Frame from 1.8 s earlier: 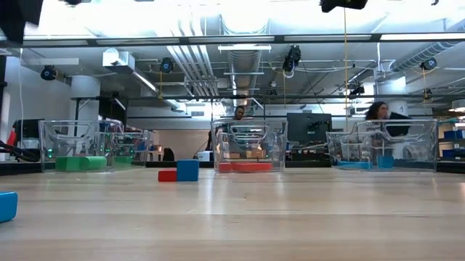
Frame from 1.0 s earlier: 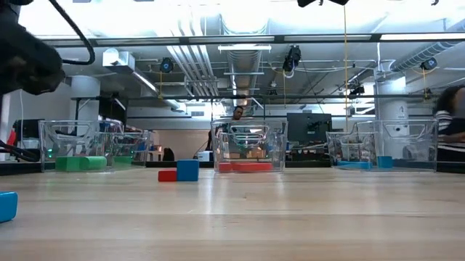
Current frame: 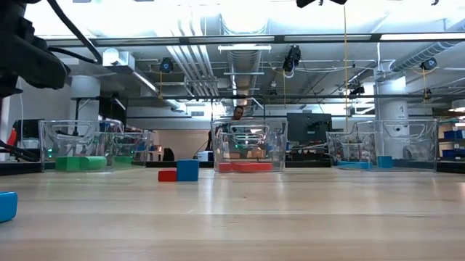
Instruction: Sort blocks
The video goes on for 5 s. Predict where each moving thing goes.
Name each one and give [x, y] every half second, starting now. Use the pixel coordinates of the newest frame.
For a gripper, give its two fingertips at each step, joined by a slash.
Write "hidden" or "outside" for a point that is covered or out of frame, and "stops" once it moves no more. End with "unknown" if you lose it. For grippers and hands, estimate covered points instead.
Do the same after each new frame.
long blue block: hidden hidden hidden hidden hidden hidden [78, 91] [121, 58] [145, 49] [157, 52] [170, 48]
left gripper: outside outside outside outside outside outside [92, 91]/[100, 84] [132, 55]/[137, 49] [155, 46]/[159, 40] [167, 49]/[171, 44] [180, 44]/[184, 38]
right gripper: [297, 6]/[302, 7] [293, 15]/[297, 18] [292, 23]/[296, 25] [291, 24]/[296, 26] [291, 24]/[296, 26] [290, 26]/[295, 28] [262, 12]/[265, 16] [218, 26]/[221, 31] [183, 10]/[195, 33] [177, 13]/[195, 42] [178, 19]/[194, 46]

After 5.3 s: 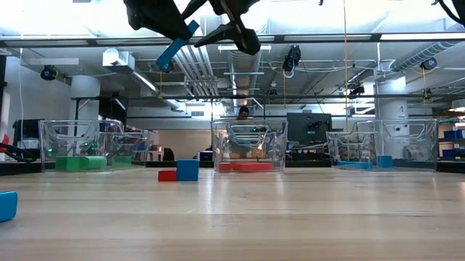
long blue block: [177, 44] [211, 60] [254, 74] [324, 81] [351, 113] [358, 139] [371, 152] [384, 162] stops
left gripper: [187, 40]/[191, 34] [181, 47]/[186, 41] [173, 54]/[179, 47] [162, 57]/[170, 50] [157, 45]/[165, 36] [155, 39]/[163, 29] [155, 41]/[163, 30] [138, 48]/[145, 34] [84, 58]/[98, 45] [32, 78]/[49, 71] [0, 99]/[16, 99]
right gripper: [180, 20]/[194, 46] [213, 44]/[225, 56] [254, 64]/[264, 64] [321, 74]/[327, 74] [347, 106]/[353, 105] [355, 130]/[360, 128] [347, 115]/[352, 113] [329, 80]/[333, 81] [319, 67]/[323, 69] [315, 68]/[320, 70] [313, 71]/[318, 73]

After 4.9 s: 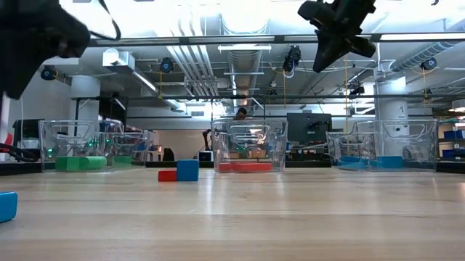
flat green block: hidden hidden hidden hidden hidden hidden hidden [9, 53] [50, 60] [106, 74] [111, 94]
left gripper: [0, 99]/[16, 99] outside outside outside outside outside outside [4, 52]/[25, 52] [48, 57]/[65, 57] [107, 66]/[119, 67] [113, 86]/[124, 88]

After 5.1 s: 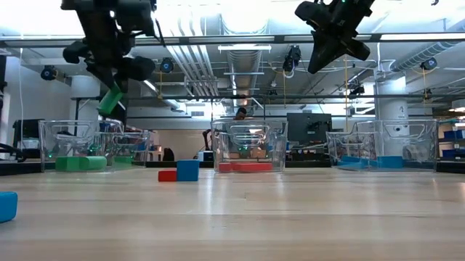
flat green block: [112, 99] [106, 115] [106, 122] [122, 165] stops
left gripper: [114, 90]/[125, 92] [106, 108]/[121, 111] [104, 110]/[124, 113] [102, 111]/[123, 112] [93, 89]/[108, 88] [63, 66]/[75, 61] [26, 51]/[38, 42] outside outside outside outside

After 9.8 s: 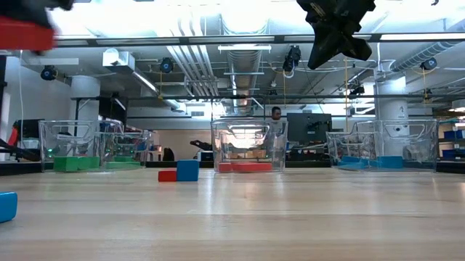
red block: [20, 34] [169, 42] [232, 56] [242, 79] [242, 80] [244, 95] [252, 121] [267, 162] stops
left gripper: [41, 52]/[52, 31] [171, 38]/[184, 33] [232, 51]/[242, 44] [244, 75]/[253, 67] [243, 78]/[253, 69] [243, 81]/[253, 71] [242, 81]/[253, 68] [226, 61]/[236, 44] [201, 40]/[209, 20] [194, 36]/[200, 16] [195, 39]/[202, 18]
right gripper: [308, 67]/[313, 69] [308, 67]/[313, 69] [310, 59]/[315, 62] [315, 46]/[320, 49] [315, 47]/[319, 50] [315, 47]/[319, 50] [315, 46]/[319, 49] [315, 44]/[320, 46] outside outside outside

